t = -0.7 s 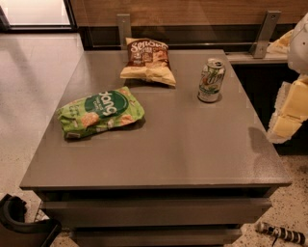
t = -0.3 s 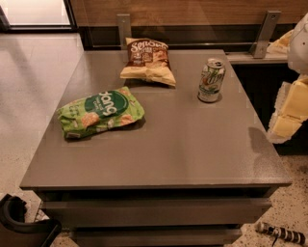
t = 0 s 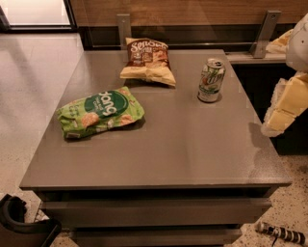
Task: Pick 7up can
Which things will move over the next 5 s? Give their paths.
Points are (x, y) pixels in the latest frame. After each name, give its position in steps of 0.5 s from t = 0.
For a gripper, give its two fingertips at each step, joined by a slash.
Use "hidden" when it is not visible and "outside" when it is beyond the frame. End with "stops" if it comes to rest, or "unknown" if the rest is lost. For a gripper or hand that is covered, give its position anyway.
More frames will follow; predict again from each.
robot gripper: (267, 131)/(268, 48) (258, 116)/(273, 49) (249, 103)/(275, 50) (241, 94)/(274, 52) (237, 92)/(273, 55) (221, 98)/(253, 64) (209, 100)/(239, 67) (203, 97)/(228, 69) (203, 87)/(217, 74) (202, 86)/(215, 74) (201, 86)/(214, 74)

